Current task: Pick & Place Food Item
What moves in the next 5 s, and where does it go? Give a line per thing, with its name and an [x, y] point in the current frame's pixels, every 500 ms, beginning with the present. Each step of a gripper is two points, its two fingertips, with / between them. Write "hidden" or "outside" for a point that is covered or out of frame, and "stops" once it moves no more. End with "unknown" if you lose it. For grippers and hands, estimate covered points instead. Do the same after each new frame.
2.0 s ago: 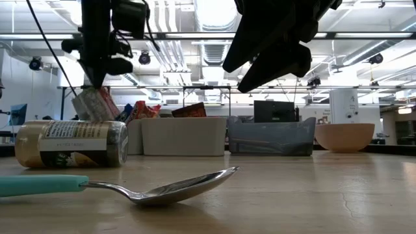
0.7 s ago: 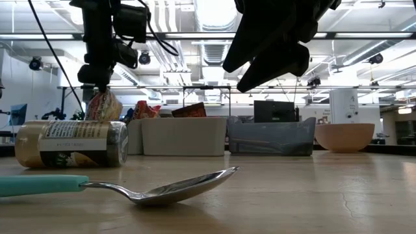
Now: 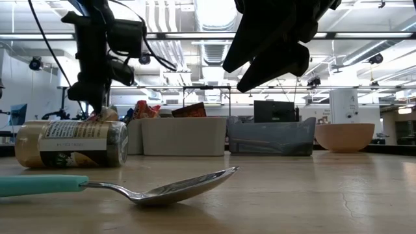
seasoning jar with gold lid: [72, 144] [72, 144] [72, 144] [72, 144] [72, 144] [72, 144] [72, 144] [72, 143] [75, 140] [78, 138] [79, 137]
robot's left gripper: [99, 112]/[99, 112] [102, 114]/[101, 115] [102, 110]/[102, 119] [103, 109]/[103, 118] [99, 97]/[98, 97] [81, 91]/[63, 86] [75, 109]/[53, 104] [65, 127]/[38, 118] [67, 144]/[40, 139] [69, 146]/[41, 142] [76, 117]/[54, 104]
robot's right gripper: [226, 72]/[239, 91] [226, 72]/[239, 91] [227, 72]/[239, 91] [227, 72]/[240, 91] [232, 69]/[243, 90] [230, 66]/[241, 88] [227, 62]/[238, 85] [224, 59]/[236, 83] [222, 56]/[233, 80] [219, 52]/[231, 78] [218, 52]/[230, 78]

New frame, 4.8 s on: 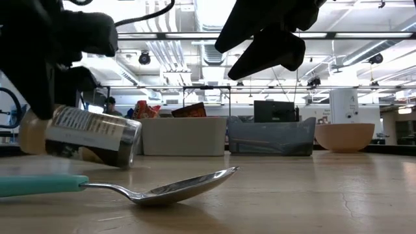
seasoning jar with gold lid: [80, 136] [78, 139] [75, 142] [78, 144] [87, 145] [97, 145] [104, 145] [111, 145] [120, 144] [139, 144] [158, 144]
robot's left gripper: [70, 129]/[46, 120] [69, 128]/[46, 121] [67, 140]/[44, 134] [68, 139]/[44, 129] [94, 130]/[72, 114] [98, 131]/[77, 116] [95, 132]/[73, 117] [94, 132]/[72, 117] [74, 125]/[47, 103] [60, 130]/[29, 109] [58, 132]/[30, 110]
robot's right gripper: [218, 52]/[230, 78] [218, 52]/[229, 77] [198, 38]/[209, 66] [139, 105]/[145, 91] [121, 103]/[132, 88] [120, 114]/[131, 102] [125, 129]/[135, 123] [133, 139]/[144, 133] [153, 156]/[163, 149] [174, 168]/[180, 158] [192, 162]/[195, 154]

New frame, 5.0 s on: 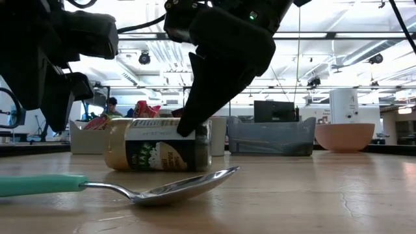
seasoning jar with gold lid: [158, 144] [158, 144] [155, 144] [150, 144] [150, 144] [151, 144] [151, 144] [151, 144] [151, 144] [150, 143] [163, 119]
robot's left gripper: [58, 132]/[30, 110] [58, 132]/[30, 111] [58, 132]/[29, 111] [53, 132]/[21, 110] [51, 132]/[18, 110] [49, 132]/[15, 109] [49, 132]/[15, 109] [47, 131]/[12, 108] [47, 131]/[11, 108] [58, 132]/[32, 112] [91, 120]/[70, 115]
robot's right gripper: [192, 162]/[195, 154] [192, 155]/[193, 151] [181, 135]/[184, 132] [179, 132]/[182, 129] [167, 125]/[175, 124] [163, 126]/[177, 124] [168, 131]/[175, 120] [172, 161]/[171, 134] [174, 173]/[172, 144] [172, 167]/[174, 147] [178, 142]/[186, 128]

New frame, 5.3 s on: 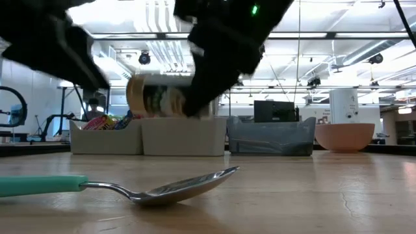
seasoning jar with gold lid: [172, 96] [180, 56] [183, 57] [173, 36] [164, 16] [162, 10] [161, 4] [164, 0] [165, 1] [164, 0] [172, 21]
robot's left gripper: [109, 89]/[96, 90] [129, 58]/[129, 44] [132, 49]/[123, 29] [136, 48]/[120, 31] [144, 10]/outside outside outside outside outside outside [166, 12]/outside
robot's right gripper: [186, 111]/[196, 103] [195, 71]/[202, 69] [199, 72]/[206, 68] [203, 62]/[208, 60] [185, 30]/[190, 39] outside/[174, 15] outside/[171, 11] outside/[170, 12] outside/[173, 15] [188, 12]/[197, 25] [219, 12]/[227, 19]

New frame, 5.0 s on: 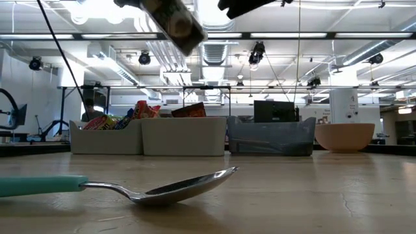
seasoning jar with gold lid: [172, 21] [175, 60] [172, 70] [173, 84] [180, 92] [189, 98] [194, 107] [192, 115] [187, 119] [182, 121] [181, 122]
red-brown food box: [191, 124] [191, 124] [191, 124] [191, 124] [191, 124] [191, 124] [192, 124] [188, 122] [181, 121] [176, 120] [174, 120]
robot's left gripper: [166, 12]/outside [170, 63]/[177, 52] [164, 63]/[171, 54] [166, 81]/[174, 75] [176, 92]/[182, 87] [187, 94]/[192, 89] [192, 99]/[195, 95] [195, 113]/[196, 110] [189, 118]/[188, 116] [182, 117]/[180, 114] [181, 118]/[179, 115]
robot's right gripper: [219, 12]/[227, 19] [262, 50]/[265, 49] [270, 69]/[270, 68] [276, 77]/[277, 76] [284, 85]/[284, 83] [285, 90]/[285, 88] [284, 90]/[284, 88] [285, 93]/[285, 92] [285, 95]/[285, 94] stops

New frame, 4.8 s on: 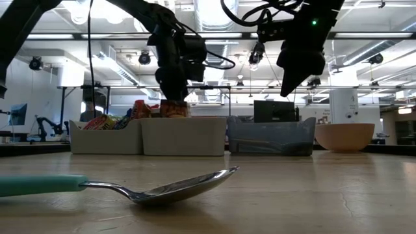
robot's left gripper: [181, 118]/[179, 115] [183, 117]/[181, 114] [182, 121]/[180, 118] [185, 123]/[182, 121] [184, 125]/[182, 123] [187, 114]/[185, 110] [184, 86]/[181, 80] [151, 76]/[144, 59] [89, 78]/[112, 61] [1, 65]/[46, 43] outside
robot's right gripper: [283, 96]/[283, 94] [287, 100]/[287, 99] [288, 104]/[288, 102] [288, 104]/[289, 103] [290, 106]/[291, 105] [290, 106]/[290, 105] [290, 107]/[290, 106] [287, 107]/[288, 105] [283, 103]/[283, 102] stops

